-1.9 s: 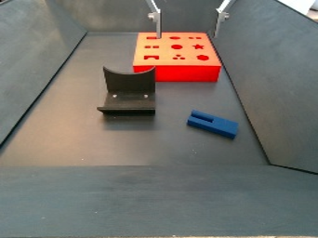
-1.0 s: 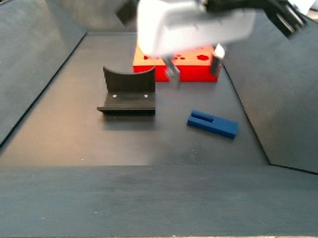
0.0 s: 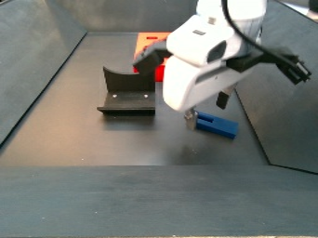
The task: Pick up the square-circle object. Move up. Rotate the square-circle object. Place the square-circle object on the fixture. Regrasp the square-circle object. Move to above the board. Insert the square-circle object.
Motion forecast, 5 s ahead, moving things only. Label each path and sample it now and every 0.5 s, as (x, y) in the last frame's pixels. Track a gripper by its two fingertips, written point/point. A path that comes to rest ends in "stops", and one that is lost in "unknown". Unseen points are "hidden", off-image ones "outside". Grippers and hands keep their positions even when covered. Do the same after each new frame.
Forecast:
blue two-pronged square-circle block: (213, 124) (212, 125) (212, 126) (213, 126) (214, 119) (210, 106) (205, 89) (204, 82) stops
gripper: (193, 125)/(218, 108) (196, 135)/(218, 117) (203, 130)/(213, 122) (203, 130)/(213, 122) (203, 126)/(213, 118) (204, 113)/(215, 105) (195, 89)/(206, 83) (195, 85)/(206, 78) (195, 85)/(206, 78) (195, 84)/(206, 78) (193, 83)/(208, 79)

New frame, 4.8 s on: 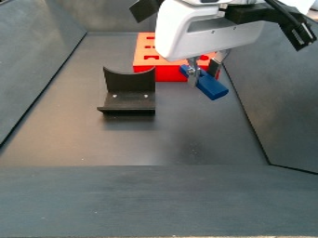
gripper: (194, 83)/(208, 79) (192, 82)/(209, 81) (192, 80)/(210, 82) (192, 78)/(210, 84) (194, 77)/(208, 86) (196, 76)/(206, 86) (199, 76)/(203, 87) (202, 76)/(200, 86) (205, 77)/(197, 85) (207, 79)/(194, 84) (209, 80)/(192, 82)

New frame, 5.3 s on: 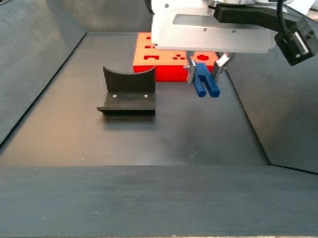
blue two-pronged square-circle block: (205, 79) (205, 84) (202, 96) (201, 105) (199, 109) (197, 112) stops
gripper: (210, 81)/(192, 81) (210, 87)/(193, 86) (207, 100)/(191, 99) (205, 107)/(189, 107) (204, 111)/(188, 111) (213, 111)/(178, 111) (217, 96)/(179, 95) (219, 83)/(180, 82) (216, 82)/(183, 89) (211, 79)/(188, 94) (205, 76)/(195, 97)

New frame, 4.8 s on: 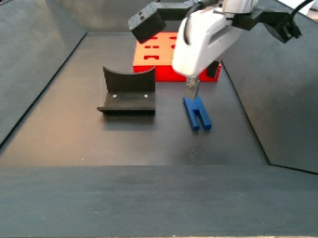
blue two-pronged square-circle block: (197, 112) (197, 112) (197, 112) (197, 112) (197, 112) (197, 112) (197, 112) (197, 112) (197, 112) (197, 112) (198, 104)
gripper: (208, 77)/(192, 96) (202, 76)/(199, 98) (195, 75)/(206, 99) (189, 76)/(213, 98) (185, 77)/(218, 96) (182, 80)/(220, 92) (181, 84)/(220, 89) (181, 89)/(220, 92) (180, 102)/(217, 104) (179, 109)/(215, 111) (188, 113)/(204, 114)

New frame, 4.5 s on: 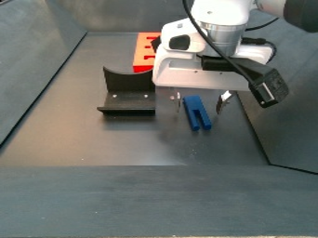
blue two-pronged square-circle block: (197, 112) (198, 104) (200, 96) (202, 87) (204, 73) (209, 56) (202, 40) (192, 25) (170, 20) (153, 20) (138, 20)
gripper: (179, 109)/(215, 111) (188, 113)/(204, 114) (190, 100)/(206, 101) (190, 89)/(208, 90) (192, 74)/(211, 76) (195, 57)/(215, 59) (198, 38)/(219, 40) (178, 28)/(199, 29) (156, 21)/(177, 23) (139, 18)/(160, 19) (127, 23)/(147, 25)

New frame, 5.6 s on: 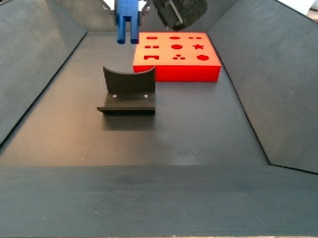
blue two-pronged square-circle block: (128, 18) (130, 31) (130, 61) (129, 81) (129, 85) stops
gripper: (118, 21)/(137, 22) (120, 30)/(138, 31) (121, 61)/(137, 60) (114, 82)/(143, 81) (108, 67)/(144, 67) (103, 41)/(143, 41) (103, 13)/(144, 11) (104, 8)/(145, 4) (105, 11)/(146, 5) stops

